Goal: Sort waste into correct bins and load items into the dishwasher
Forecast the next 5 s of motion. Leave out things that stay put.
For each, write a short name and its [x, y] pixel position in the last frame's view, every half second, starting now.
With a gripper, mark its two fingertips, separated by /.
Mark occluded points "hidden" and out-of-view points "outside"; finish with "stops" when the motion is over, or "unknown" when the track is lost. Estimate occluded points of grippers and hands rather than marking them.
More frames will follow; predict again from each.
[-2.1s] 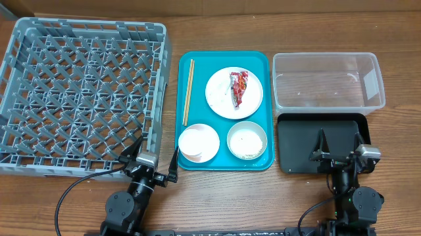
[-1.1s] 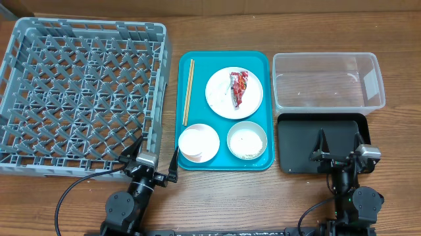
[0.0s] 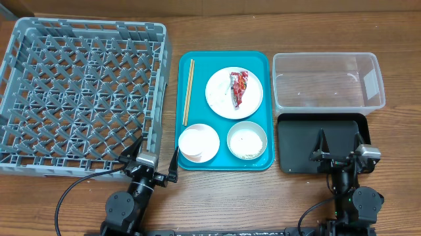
white cup: [191, 142] [191, 142] [191, 142] [191, 142] [191, 142] [191, 142] [191, 142] [191, 142] [191, 142] [200, 135] [238, 99]
robot's left gripper: [143, 137]/[177, 147] [143, 137]/[177, 147] [143, 136]/[177, 147] [132, 129]/[172, 144] [124, 103]/[169, 120] [157, 101]/[193, 114] [129, 106]/[166, 104] [105, 137]/[147, 130] [105, 137]/[149, 129] [107, 137]/[151, 129] [141, 117]/[181, 120]
robot's right gripper: [324, 131]/[360, 134] [324, 131]/[360, 134] [320, 132]/[356, 132] [307, 141]/[342, 130] [321, 110]/[356, 108] [307, 94]/[332, 96] [224, 132]/[243, 127] [198, 147]/[209, 146] [201, 145]/[210, 144] [213, 139]/[213, 139] [254, 98]/[254, 98]

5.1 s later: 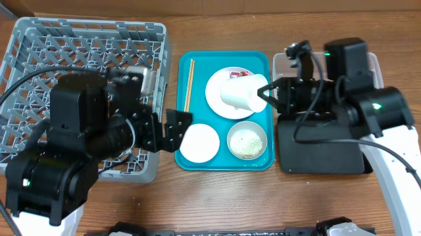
white cup: [243, 93] [238, 97] [243, 93] [228, 103] [213, 114] [188, 114] [160, 111] [149, 128] [138, 145] [132, 156] [132, 159]
robot's left gripper: [155, 110]/[191, 117] [219, 109]/[228, 125] [200, 105]/[208, 117] [202, 104]/[207, 119] [215, 115]/[214, 130] [211, 112]/[213, 124] [135, 126]/[155, 121] [99, 157]/[125, 147] [113, 156]/[135, 146] [117, 163]/[148, 147] [114, 120]/[147, 110]
robot's right gripper: [261, 95]/[261, 95] [247, 94]/[247, 93] [259, 93]/[259, 93] [230, 111]/[230, 111] [221, 110]/[221, 110] [223, 115]/[225, 93] [247, 115]/[266, 108] [245, 120]/[267, 114] [246, 121]/[268, 115] [246, 122]/[268, 116] [245, 113]/[268, 108]

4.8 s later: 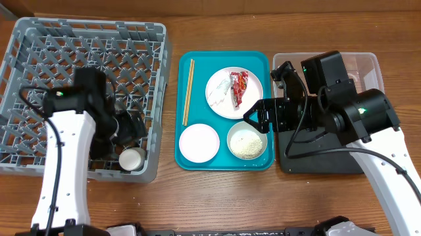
crumpled white napkin: [220, 91] [220, 91] hidden hidden [301, 62] [300, 68] [299, 80] [297, 91] [297, 96] hidden [297, 96]
red wrapper: [239, 88] [239, 88] hidden hidden [241, 88] hidden hidden hidden hidden [282, 88] [282, 88]
robot's left gripper: [113, 149]/[144, 134] [98, 110]/[143, 111] [93, 139]/[140, 142] [94, 145]/[141, 148] stops
robot's right gripper: [248, 122]/[270, 116] [228, 104]/[251, 100] [208, 92]/[229, 91] [218, 97]/[221, 98] [272, 65]/[275, 66] [284, 85]/[302, 87] [229, 86]/[249, 80] [244, 101]/[246, 100] [273, 74]/[273, 74] [288, 95]/[302, 97] [247, 115]/[266, 111]

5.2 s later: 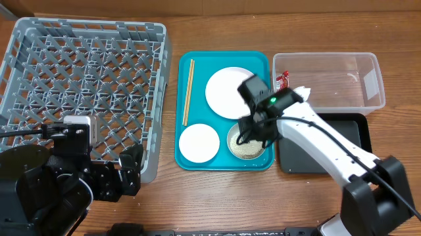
grey bowl: [247, 140] [245, 140] [245, 140] [245, 140] [245, 140] [245, 140] [253, 138] [278, 135] [295, 136] [299, 135] [303, 134]
white rice: [247, 144] [245, 144] [245, 144] [245, 144] [245, 144] [245, 144] [253, 141] [281, 140] [303, 146] [310, 148] [313, 146]
robot's right gripper: [247, 138]/[267, 134] [249, 139]/[266, 135] [262, 137]/[277, 134] [251, 143]/[263, 140] [225, 152]/[235, 145] [232, 154]/[233, 153] [232, 142]/[232, 142] [267, 127]/[267, 127] [295, 132]/[295, 132] [315, 122]/[315, 123] [323, 121]/[323, 121]

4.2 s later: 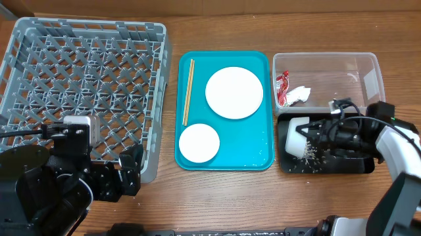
grey bowl: [297, 136] [301, 135] [304, 133] [299, 133] [260, 138] [246, 137] [242, 138] stops
white rice: [308, 149] [311, 148] [314, 146] stops
robot's right gripper: [299, 130]/[299, 130] [323, 122]/[323, 122] [323, 121]/[323, 121] [306, 119]/[306, 119] [244, 140]/[244, 140] [231, 137]/[233, 137] [227, 133]/[244, 129] [252, 125]/[291, 116] [353, 105]/[401, 113] [343, 122]/[381, 130] [341, 129]/[376, 140]

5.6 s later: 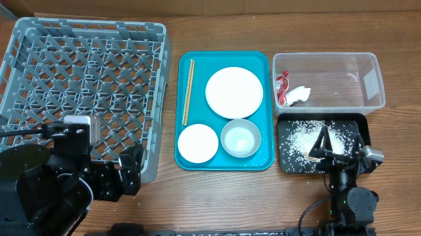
robot's left gripper: [94, 145]/[141, 148] [94, 145]/[141, 148] [103, 142]/[148, 143] [144, 141]/[172, 138] [198, 137]/[222, 138] [202, 142]/[220, 142] [187, 133]/[206, 131] [188, 102]/[207, 102] [186, 106]/[206, 108] [185, 100]/[199, 101] [188, 99]/[200, 100]

